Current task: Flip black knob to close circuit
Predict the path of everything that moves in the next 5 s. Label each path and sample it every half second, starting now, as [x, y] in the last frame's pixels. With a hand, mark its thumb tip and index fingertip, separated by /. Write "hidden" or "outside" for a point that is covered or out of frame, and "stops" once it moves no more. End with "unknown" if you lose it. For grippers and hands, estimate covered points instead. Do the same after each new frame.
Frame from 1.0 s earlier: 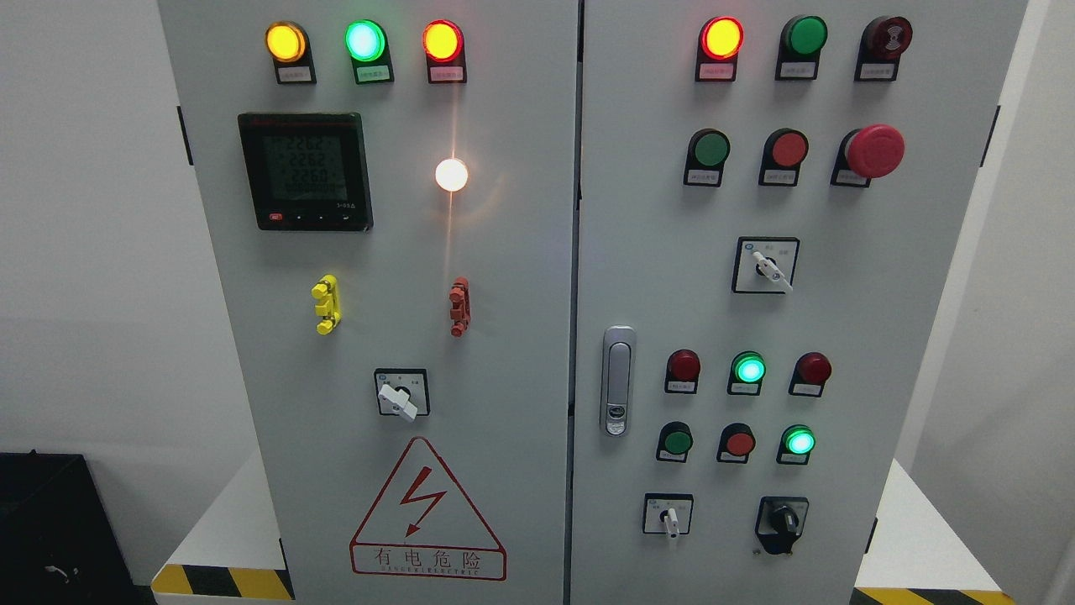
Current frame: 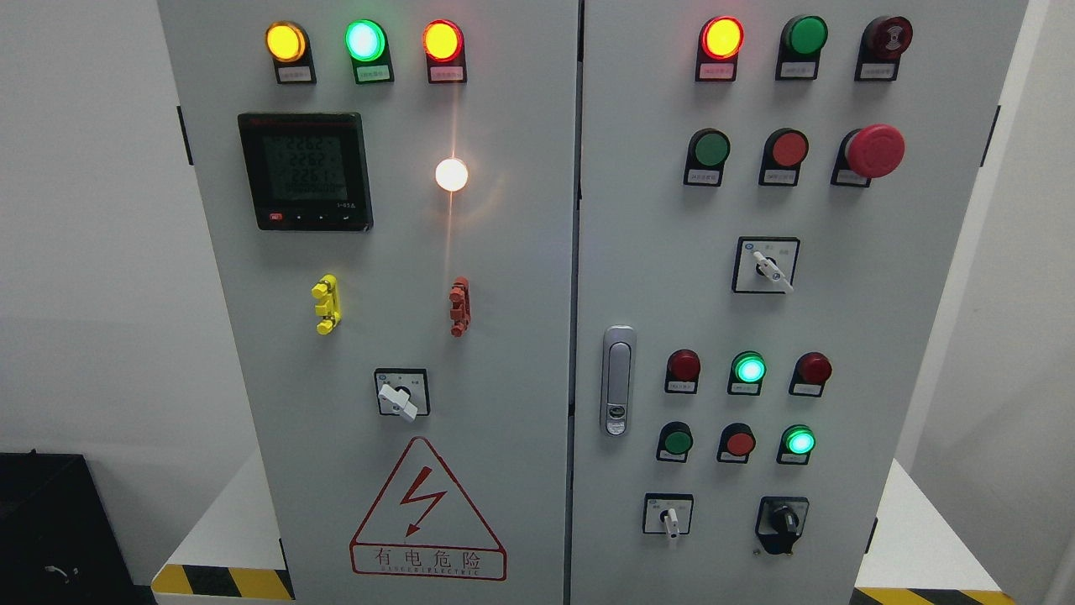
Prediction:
right robot hand: outside outside outside outside outside outside outside [766, 585]/[831, 578] [767, 565]/[833, 558] [769, 545]/[835, 537] [768, 542]/[835, 535]

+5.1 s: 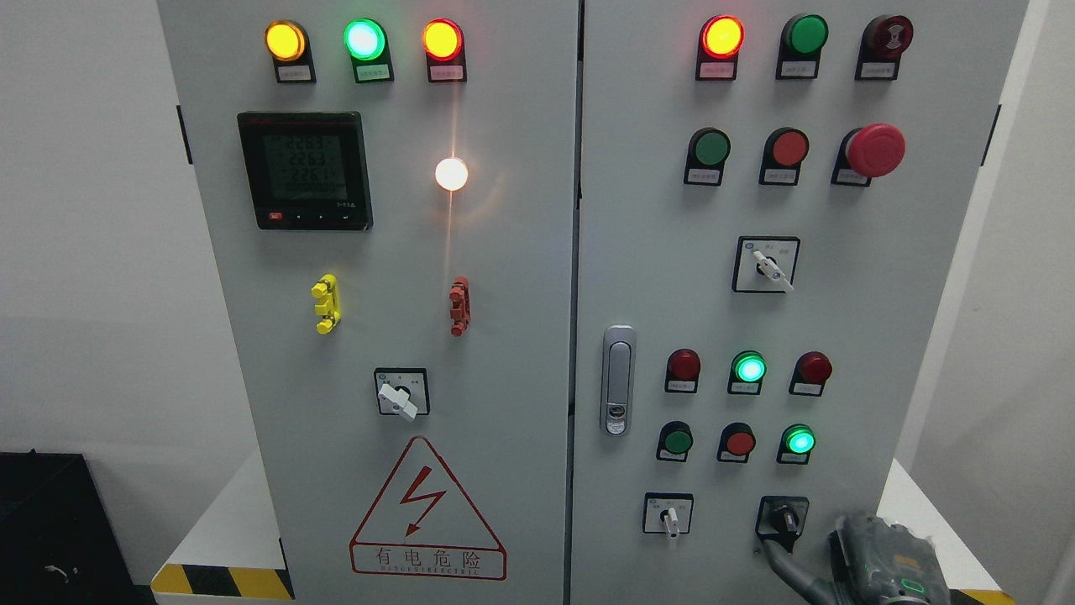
right robot hand: [768, 543]/[835, 536] [770, 543]/[837, 536] [773, 543]/[840, 536] [775, 543]/[843, 536] [779, 543]/[846, 536] [785, 544]/[852, 536] [777, 547]/[843, 539] [765, 551]/[831, 543] [753, 554]/[819, 547] [746, 588]/[811, 577] outside

